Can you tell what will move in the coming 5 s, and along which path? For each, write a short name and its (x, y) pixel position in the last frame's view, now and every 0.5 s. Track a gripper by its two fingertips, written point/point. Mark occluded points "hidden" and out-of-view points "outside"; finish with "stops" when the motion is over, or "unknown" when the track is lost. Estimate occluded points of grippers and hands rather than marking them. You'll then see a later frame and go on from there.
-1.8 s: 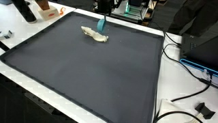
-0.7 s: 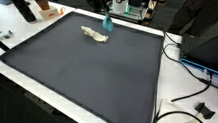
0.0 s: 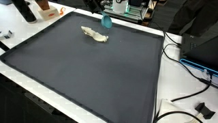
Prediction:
teal measuring scoop: (106, 21) (104, 20) (103, 19) (102, 15) (102, 12) (101, 8) (101, 4) (100, 2) (99, 2) (99, 10) (97, 18)
gripper: (98, 14)/(104, 11) (96, 14)/(101, 11) (95, 14)/(99, 10) (94, 11)/(98, 7) (95, 6)/(98, 1) (96, 0)/outside outside outside outside (94, 4)/outside (91, 15)/(91, 11)

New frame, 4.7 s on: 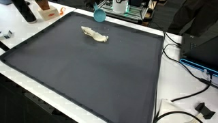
teal measuring scoop: (99, 14) (96, 20) (94, 26) (92, 29) (91, 30) (91, 30) (90, 31) (90, 31) (91, 31) (92, 31) (93, 32)
gripper: (94, 9)/(94, 5) (90, 17)/(90, 14) (89, 22)/(89, 19) (89, 25)/(88, 22) (88, 26)/(88, 23) (87, 27)/(87, 24) (86, 28)/(87, 27) (87, 28)/(88, 26) (89, 28)/(89, 26) (91, 27)/(91, 24) (91, 27)/(91, 23)

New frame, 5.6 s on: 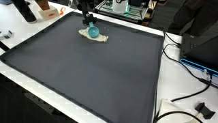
teal measuring scoop: (93, 31) (90, 22) (85, 15) (89, 12) (91, 6) (92, 1) (90, 0) (82, 1) (77, 1) (75, 3) (77, 9)
gripper: (92, 25)/(91, 22) (89, 18)/(89, 13) (84, 8)/(83, 3) (88, 1)/outside outside outside outside outside outside outside/(79, 2) outside/(80, 8)

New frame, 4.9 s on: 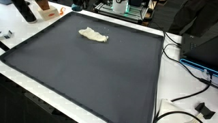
teal measuring scoop: (77, 7) (77, 13) (78, 16) (79, 18) (80, 20) (81, 21) (83, 21) (89, 23) (93, 24) (96, 25) (99, 26)
gripper: outside/(80, 7) (78, 4)/(80, 12) (78, 7)/(81, 15) (79, 9)/(83, 17) (80, 11)/(85, 18) (80, 11)/(86, 18) (82, 10)/(89, 16) (86, 11)/(94, 15) (89, 12)/(97, 14) (91, 14)/(99, 14) (92, 16)/(100, 14)

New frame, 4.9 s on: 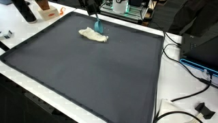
teal measuring scoop: (98, 26) (101, 26) (103, 27) (104, 27) (105, 27) (104, 27) (103, 27) (101, 25) (99, 22) (96, 17) (92, 10)
gripper: (92, 15)/(99, 14) (93, 17)/(101, 14) (95, 18)/(102, 15) (96, 19)/(102, 15) (97, 20)/(103, 16) (97, 21)/(102, 16) (95, 20)/(101, 16) (94, 19)/(100, 14) (92, 15)/(97, 10) (91, 10)/(94, 4) (89, 2)/outside

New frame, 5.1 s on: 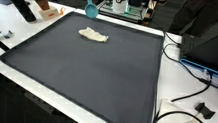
teal measuring scoop: (91, 9) (88, 5) (88, 2) (90, 0) (90, 0) (88, 2) (88, 6) (89, 8) (89, 9) (87, 11) (88, 14)
gripper: (89, 2)/outside outside outside outside outside outside outside outside (80, 3)/outside (79, 6)/(81, 1) (80, 11)/(81, 6)

